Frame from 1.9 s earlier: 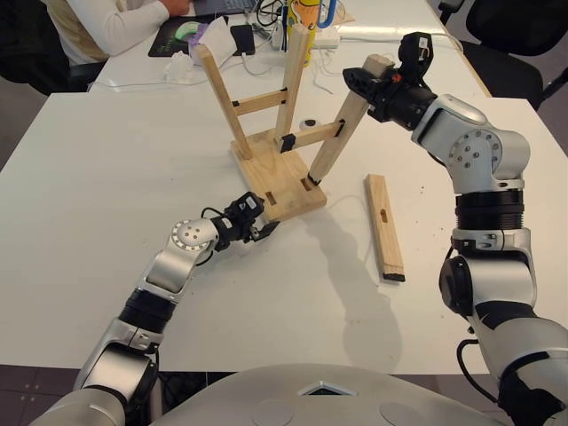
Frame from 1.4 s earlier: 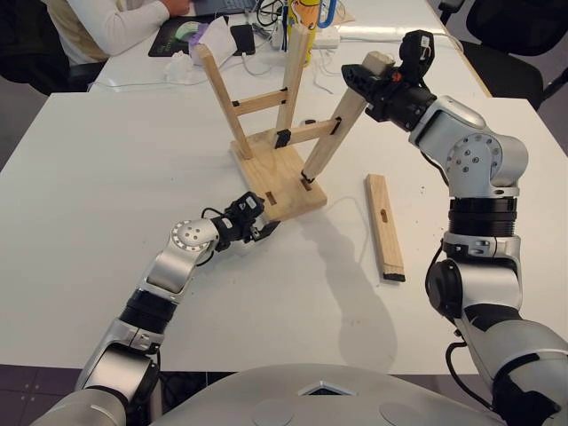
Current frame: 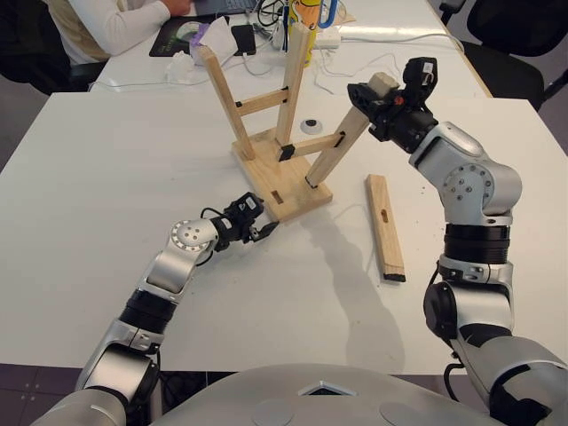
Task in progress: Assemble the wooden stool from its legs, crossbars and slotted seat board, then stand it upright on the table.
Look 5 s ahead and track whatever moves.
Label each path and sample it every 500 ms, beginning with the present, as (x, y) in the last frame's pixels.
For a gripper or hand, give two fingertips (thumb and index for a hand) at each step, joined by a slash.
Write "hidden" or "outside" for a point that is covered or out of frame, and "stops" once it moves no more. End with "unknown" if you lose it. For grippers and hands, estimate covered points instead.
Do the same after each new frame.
wooden stool leg: (228, 103) (237, 91) (235, 99) (233, 108) stops
wooden stool leg: (385, 228) (385, 228) (385, 228) (385, 228) (385, 228) (390, 218) (412, 170) (445, 86) (442, 6) (386, 8) (364, 12)
left gripper: (264, 201)/(279, 222) (264, 201)/(280, 222) (263, 201)/(278, 223) (261, 202)/(277, 223) (262, 199)/(279, 221) (256, 189)/(275, 208) (220, 152)/(247, 163) (197, 95)/(235, 101) (230, 26)/(285, 30) (281, 0)/(346, 0) (272, 0)/(337, 5)
right gripper: (348, 87)/(367, 83) (348, 96)/(367, 91) (368, 127)/(382, 121) (387, 157)/(397, 151) (379, 185)/(396, 180) (373, 198)/(397, 194) (401, 152)/(423, 148) (417, 124)/(439, 121) outside (360, 0)/(395, 0) (320, 0)/(374, 0)

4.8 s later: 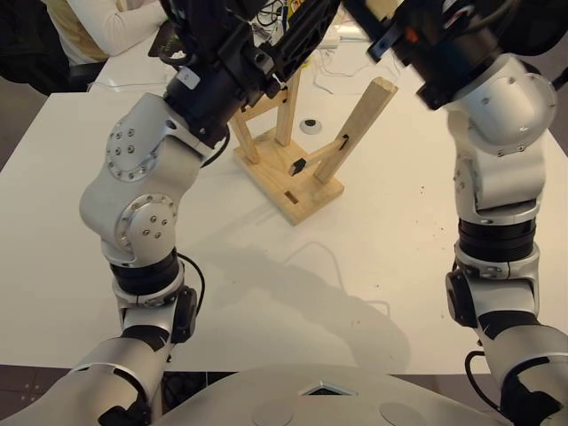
slotted wooden seat board: (289, 176) (289, 176) (289, 176) (289, 176) (289, 176) (289, 176) (291, 174) (294, 169) (298, 164) (304, 158) (300, 159)
wooden stool leg: (233, 109) (233, 109) (233, 109) (233, 109) (233, 109) (233, 109) (236, 106) (245, 97) (254, 89) (262, 82) (265, 77)
wooden stool leg: (290, 83) (290, 83) (290, 83) (290, 83) (290, 83) (290, 83) (294, 82) (304, 78) (313, 74) (326, 70) (332, 75)
wooden stool leg: (356, 131) (356, 131) (356, 131) (356, 131) (356, 131) (356, 131) (357, 130) (361, 126) (364, 123) (363, 118) (349, 134)
wooden stool leg: (377, 4) (347, 23) (330, 38) (325, 38) (271, 29) (202, 17) (199, 14) (200, 14) (201, 13) (199, 32) (204, 118)
wooden crossbar with black ends: (264, 104) (264, 104) (264, 104) (264, 104) (264, 104) (264, 104) (268, 101) (276, 95) (285, 88) (294, 83) (298, 85)
wooden crossbar with black ends: (319, 154) (319, 154) (319, 154) (319, 154) (319, 154) (319, 154) (321, 152) (323, 145) (326, 138) (318, 131) (306, 142)
left gripper: (280, 0)/(344, 0) (266, 0)/(329, 9) (278, 0)/(321, 0) (280, 0)/(304, 0) (219, 0)/(243, 0) (143, 0)/(166, 0) (139, 0)/(163, 0) (140, 0)/(163, 0) (140, 0)/(163, 0) (141, 16)/(163, 15) (160, 85)/(178, 80)
right gripper: (334, 0)/(376, 0) (304, 7)/(364, 0) (293, 36)/(332, 0) (284, 28)/(325, 0) (332, 17)/(370, 0) (415, 6)/(442, 4) (417, 26)/(439, 21) (399, 51)/(419, 46) (381, 75)/(400, 71) (371, 78)/(392, 80) (358, 98)/(378, 100)

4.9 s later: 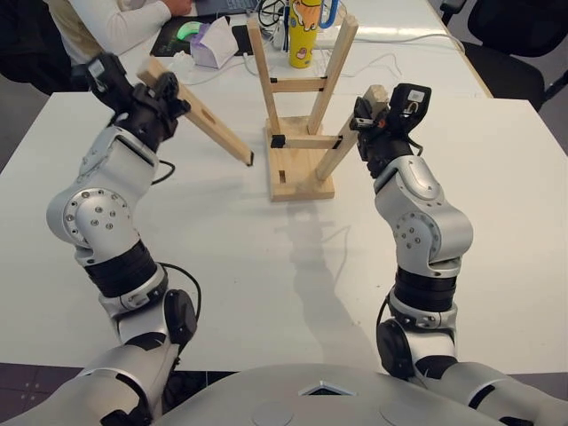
wooden stool leg: (264, 78) (265, 75) (265, 75) (266, 75) (269, 75) (274, 74) (279, 73) (282, 72) (286, 70) (285, 70) (278, 74)
wooden stool leg: (332, 75) (334, 75) (334, 75) (335, 76) (337, 77) (342, 78) (347, 79) (350, 78) (353, 78) (352, 77) (345, 77)
wooden stool leg: (198, 113) (231, 138) (238, 133) (242, 133) (245, 132) (252, 128) (259, 124) (264, 122) (267, 122) (265, 123) (256, 127)
wooden crossbar with black ends: (297, 85) (300, 84) (300, 84) (301, 85) (303, 85) (308, 85) (312, 84) (316, 84) (319, 82) (318, 82) (311, 83)
left gripper: (153, 78)/(171, 74) (187, 112)/(202, 106) (202, 102)/(219, 98) (209, 102)/(226, 99) (214, 103)/(231, 100) (225, 98)/(243, 96) (237, 93)/(254, 91) (245, 90)/(262, 90) (250, 90)/(268, 91) (248, 93)/(265, 95) (234, 103)/(252, 103)

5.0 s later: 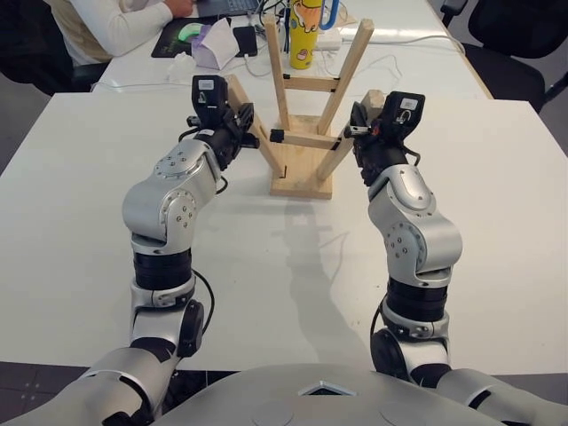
slotted wooden seat board: (302, 157) (300, 157) (298, 157) (296, 157) (291, 159) stops
wooden stool leg: (278, 74) (275, 73) (273, 72) (271, 71) (254, 77) (250, 78) (250, 78) (250, 78) (250, 78) (245, 80) (243, 80)
wooden stool leg: (345, 77) (343, 77) (341, 77) (339, 76) (323, 76) (319, 76) (319, 76) (319, 76) (319, 76) (312, 73) (311, 73)
wooden stool leg: (349, 136) (347, 135) (345, 135) (343, 135) (335, 136) (333, 136) (334, 135) (334, 135) (335, 135) (335, 130) (335, 129)
wooden stool leg: (256, 127) (258, 127) (259, 126) (261, 126) (251, 133) (248, 134) (248, 134) (248, 134) (248, 134) (251, 138) (251, 138)
wooden crossbar with black ends: (311, 83) (308, 83) (306, 83) (304, 83) (289, 85) (285, 86) (285, 86) (285, 86) (285, 86) (279, 85) (277, 84)
wooden crossbar with black ends: (305, 139) (304, 139) (303, 139) (302, 139) (293, 143) stops
left gripper: (234, 103)/(252, 103) (239, 104)/(257, 104) (244, 104)/(262, 105) (245, 105)/(267, 108) (226, 84)/(264, 86) (206, 18)/(252, 20) (192, 1)/(240, 1) (166, 0)/(200, 0) (207, 0)/(224, 0) (235, 33)/(247, 34) (195, 0)/(209, 0)
right gripper: (356, 102)/(375, 104) (354, 102)/(374, 104) (352, 101)/(372, 103) (350, 102)/(370, 103) (340, 102)/(361, 104) (337, 102)/(359, 104) (334, 110)/(363, 110) (356, 51)/(384, 54) (383, 7)/(412, 10) (382, 7)/(411, 11) (378, 14)/(406, 19)

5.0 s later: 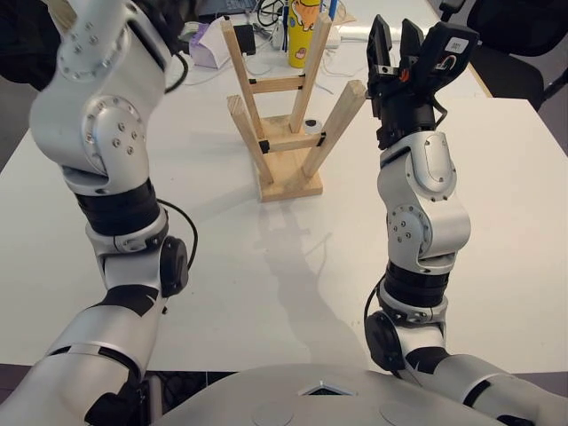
slotted wooden seat board: (287, 158) (286, 158) (284, 158) (282, 158) (282, 158) (265, 165) (262, 170) (262, 170) (261, 170) (261, 170) (272, 178)
wooden stool leg: (243, 80) (241, 81) (238, 81) (236, 81) (236, 81) (241, 79) (248, 80) (248, 80) (248, 79) (257, 79) (288, 91)
wooden stool leg: (311, 73) (306, 73) (303, 72) (301, 72) (301, 72) (311, 84) (315, 95) (315, 95) (315, 95) (318, 102) (335, 128)
wooden stool leg: (335, 129) (335, 126) (334, 125) (334, 124) (334, 124) (301, 146) (278, 156) (278, 156) (276, 156) (266, 156) (252, 163)
wooden stool leg: (251, 138) (255, 139) (254, 139) (253, 138) (253, 138) (213, 135) (198, 134) (198, 134) (197, 133) (197, 127) (210, 121)
wooden crossbar with black ends: (277, 84) (273, 84) (271, 84) (269, 84) (269, 84) (275, 91) (280, 96) (280, 96) (280, 96) (285, 99) (306, 118)
wooden crossbar with black ends: (292, 143) (294, 142) (294, 141) (294, 140) (294, 140) (257, 151) (238, 154) (238, 154) (237, 153) (233, 149) (233, 146)
left gripper: (195, 0)/(209, 0) (241, 47)/(252, 49) (214, 25)/(225, 26) (193, 12)/(204, 12) (183, 13)/(193, 13) (179, 14)/(190, 14) (82, 0)/(93, 0) (138, 159)/(147, 162) (204, 208)/(210, 212) (219, 195)/(224, 199) (216, 193)/(221, 197)
right gripper: (378, 14)/(406, 19) (374, 28)/(399, 31) (358, 27)/(373, 27) (381, 16)/(391, 14) (415, 30)/(423, 29) (318, 119)/(320, 111) (323, 80)/(328, 75) (334, 78)/(340, 75) (282, 116)/(288, 111) (289, 120)/(294, 113) (358, 70)/(364, 63)
person's right hand: outside (177, 0)/(188, 0) outside outside outside outside (177, 0)/(188, 0) (177, 0)/(188, 0) (178, 3)/(190, 4) (185, 12)/(202, 17) (179, 7)/(193, 9)

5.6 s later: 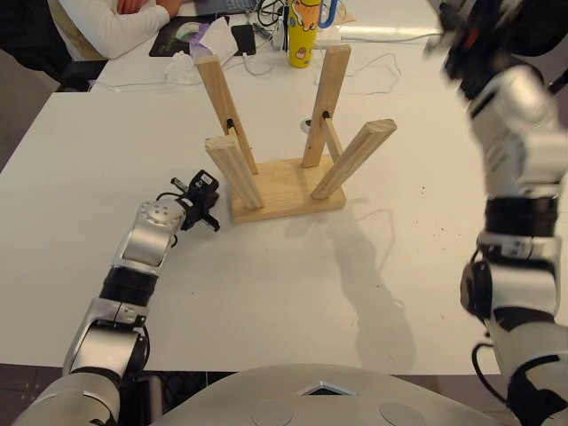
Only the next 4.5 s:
slotted wooden seat board: (287, 188) (286, 190) (282, 179) (276, 169) (272, 181) (266, 185) (272, 184) (281, 185) (285, 154) (289, 110)
wooden stool leg: (326, 105) (327, 107) (319, 106) (305, 106) (304, 114) (301, 121) (306, 121) (314, 122) (316, 111) (318, 98)
wooden stool leg: (354, 159) (354, 162) (334, 124) (308, 78) (310, 102) (309, 109) (315, 108) (324, 110) (328, 91) (335, 70)
wooden stool leg: (235, 172) (234, 173) (218, 144) (204, 106) (215, 114) (214, 114) (223, 112) (231, 113) (234, 88) (240, 54)
wooden stool leg: (226, 114) (227, 115) (227, 120) (227, 129) (227, 136) hidden hidden hidden hidden hidden
wooden crossbar with black ends: (332, 139) (332, 143) (321, 128) (303, 111) (299, 126) (298, 131) (303, 130) (310, 130) (316, 112) (324, 87)
wooden crossbar with black ends: (234, 142) (234, 144) (228, 133) (221, 122) (225, 130) hidden hidden hidden hidden hidden
left gripper: (213, 192)/(218, 195) (221, 207)/(226, 210) (216, 199)/(221, 203) (200, 171)/(205, 174) (197, 174)/(203, 178) (197, 198)/(203, 201) (209, 203)/(215, 206) (213, 198)/(219, 201) (209, 167)/(215, 171) (203, 124)/(209, 128)
right gripper: (440, 9)/(448, 3) (379, 133)/(385, 127) (344, 181)/(348, 176) (346, 146)/(350, 141) (342, 161)/(346, 156) (334, 183)/(339, 179) (331, 195)/(335, 191) (338, 195)/(343, 191) (347, 172)/(352, 166) (356, 146)/(361, 139)
person's right hand: (172, 0)/(184, 0) (173, 0)/(185, 0) (176, 0)/(188, 0) (179, 0)/(190, 0) (175, 0)/(186, 0) (170, 0)/(181, 0) (189, 17)/(207, 20) stops

